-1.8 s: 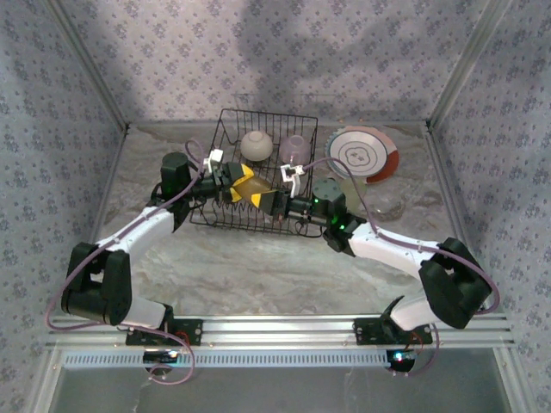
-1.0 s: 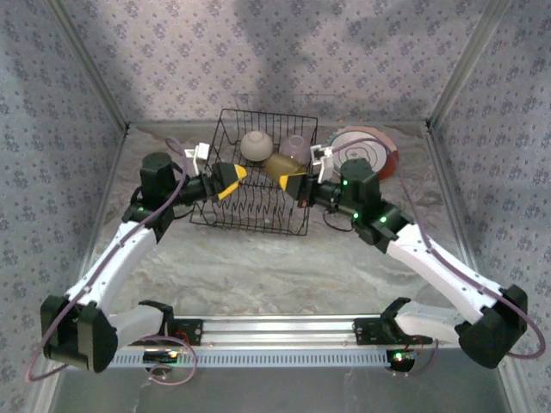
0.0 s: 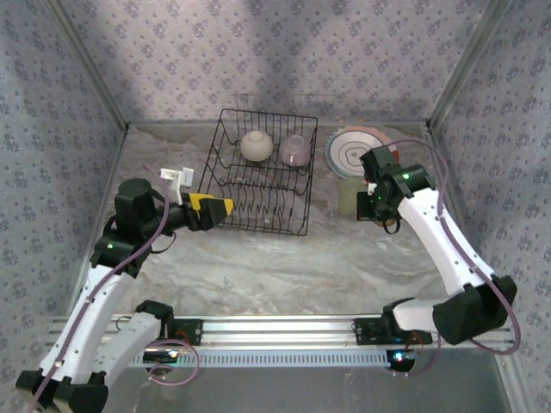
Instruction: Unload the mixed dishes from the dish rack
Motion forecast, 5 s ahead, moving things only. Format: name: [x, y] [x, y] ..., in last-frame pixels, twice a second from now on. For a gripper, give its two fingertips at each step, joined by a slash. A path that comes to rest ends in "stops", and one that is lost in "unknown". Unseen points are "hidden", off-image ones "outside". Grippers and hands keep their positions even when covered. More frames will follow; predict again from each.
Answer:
amber translucent cup: [381, 212] [379, 215] [377, 218] [375, 221] stops
robot's left gripper: [215, 199]/[231, 202] [214, 200]/[231, 204] [215, 201]/[231, 205] [215, 201]/[231, 205] [215, 201]/[231, 205] [215, 202]/[232, 205] [216, 202]/[232, 205] [211, 205]/[231, 199] [231, 191]/[256, 186] [231, 200]/[258, 197] [226, 218]/[254, 217]
robot's right gripper: [370, 215]/[370, 215] [365, 220]/[365, 220] [365, 223]/[365, 223] [365, 226]/[365, 226] [363, 225]/[365, 224] [360, 222]/[365, 222] [360, 216]/[369, 215] [350, 199]/[373, 196] [306, 193]/[332, 189] [292, 192]/[320, 189] [290, 193]/[318, 190]

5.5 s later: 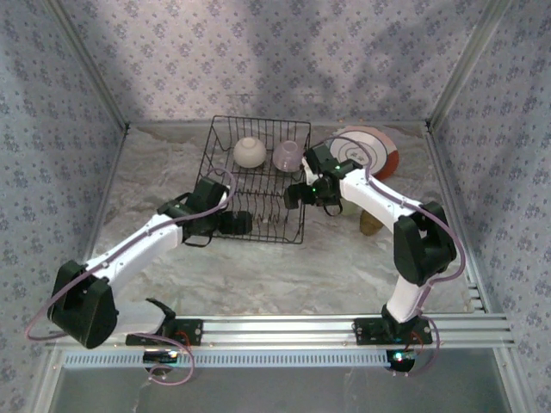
black wire dish rack: [252, 181] [246, 192] [239, 203] [238, 211] [243, 217] stops
white bowl: [250, 152] [240, 162] [231, 173] [228, 180] [234, 184] stops
lilac bowl: [288, 156] [280, 164] [272, 172] [270, 179] [276, 184] stops
robot's left gripper: [219, 226]/[247, 225] [214, 239]/[242, 235] [209, 250]/[236, 245] [213, 267]/[240, 261] [204, 260]/[234, 256] [213, 210]/[246, 210] [216, 184]/[246, 182] [220, 178]/[249, 176] stops
robot's right gripper: [290, 203]/[318, 201] [287, 221]/[312, 218] [289, 235]/[309, 233] [293, 246]/[309, 244] [301, 250]/[317, 249] [291, 237]/[321, 232] [291, 236]/[320, 228] [290, 239]/[318, 229] [290, 239]/[317, 230] [286, 238]/[313, 228] [278, 233]/[301, 220]

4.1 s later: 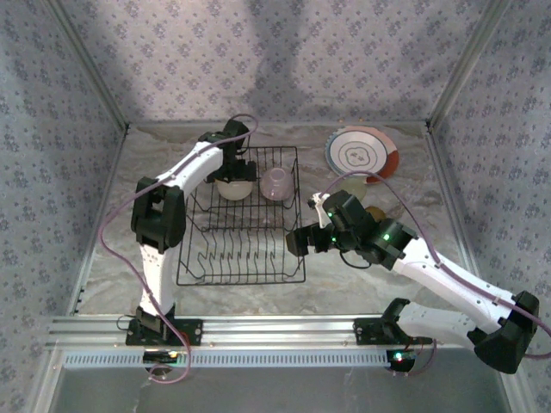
robot's left gripper: [220, 179]/[248, 178] [220, 179]/[248, 178] [220, 180]/[248, 178] [221, 181]/[248, 179] [228, 179]/[255, 180] [229, 179]/[254, 181] [230, 179]/[254, 180] [230, 181]/[253, 181] [229, 185]/[252, 183] stops
robot's right gripper: [289, 240]/[317, 230] [285, 238]/[312, 228] [278, 233]/[301, 220] [277, 233]/[299, 220] [275, 232]/[297, 219] [275, 232]/[297, 219] [275, 233]/[297, 220] [277, 229]/[299, 217] [275, 227]/[297, 216] [272, 226]/[294, 215] [262, 223]/[282, 214]

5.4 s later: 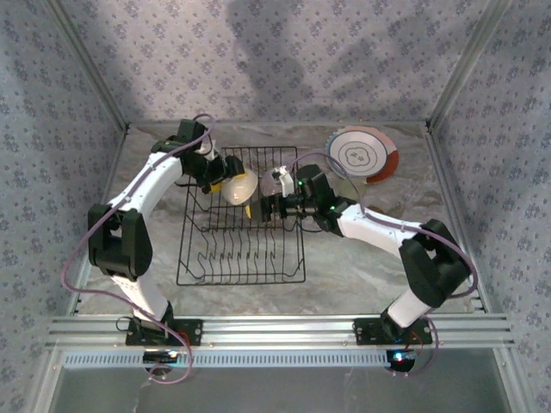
white bowl: [239, 187] [241, 183] [244, 181] [246, 179] [246, 178] [246, 178] [247, 175] [259, 169] [283, 154] [331, 194] [340, 217]
robot's left gripper: [224, 186]/[242, 175] [226, 184]/[243, 172] [230, 184]/[244, 170] [233, 182]/[245, 167] [235, 179]/[245, 163] [235, 182]/[244, 166] [231, 178]/[243, 159] [220, 170]/[235, 155] [210, 193]/[229, 185] [212, 199]/[232, 194] [218, 202]/[237, 199]
robot's right gripper: [248, 209]/[265, 202] [241, 193]/[254, 190] [242, 183]/[248, 183] [244, 180]/[247, 181] [244, 180]/[246, 180] [245, 182]/[245, 182] [244, 177]/[244, 177] [252, 171]/[252, 171] [277, 160]/[278, 160] [321, 205]/[321, 205] [326, 227]/[327, 226]

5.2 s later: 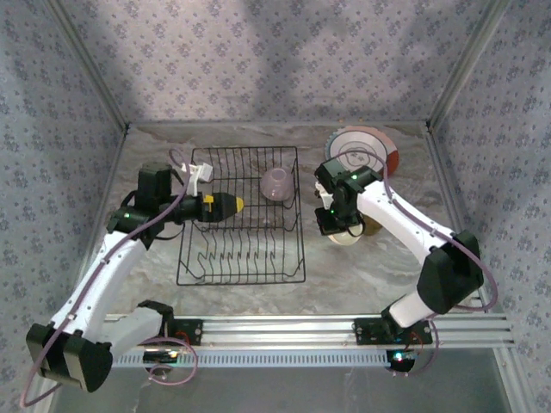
robot's left gripper: [225, 204]/[242, 204] [230, 205]/[245, 208] [230, 205]/[245, 208] [230, 205]/[245, 208] [230, 205]/[245, 208] [230, 205]/[245, 208] [230, 205]/[245, 208] [230, 205]/[245, 208] [230, 205]/[245, 208] [229, 205]/[245, 208] [239, 210]/[257, 214]
robot's right gripper: [327, 232]/[328, 232] [328, 239]/[328, 239] [331, 242]/[332, 242] [330, 245]/[331, 244] [329, 242]/[329, 242] [328, 241]/[330, 240] [328, 240]/[330, 238] [331, 242]/[334, 240] [330, 243]/[336, 240] [327, 230]/[337, 226] [308, 213]/[332, 206]

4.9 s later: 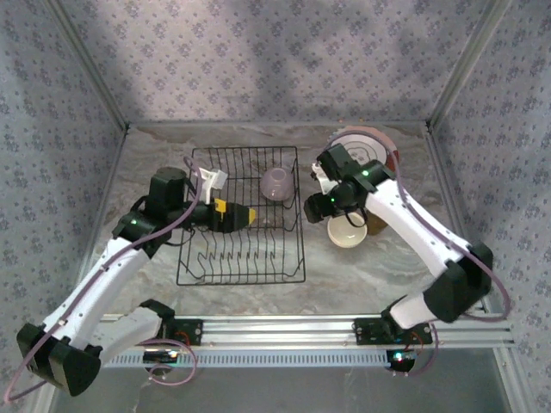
lilac bowl: [276, 184] [276, 184] [276, 184] [276, 184] [276, 184] [271, 184] [266, 184] [263, 185] stops
robot's left gripper: [236, 209]/[254, 213] [252, 203]/[274, 206] [262, 183]/[289, 184] [259, 177]/[287, 180] [256, 176]/[284, 180] [259, 174]/[284, 177] [251, 175]/[276, 176] [248, 180]/[275, 182] [247, 182]/[275, 184] [249, 182]/[272, 184] [247, 182]/[270, 184]
robot's right gripper: [312, 215]/[333, 208] [299, 223]/[326, 217] [297, 229]/[323, 224] [290, 234]/[307, 231] [293, 237]/[301, 235] [295, 238]/[298, 237] stops

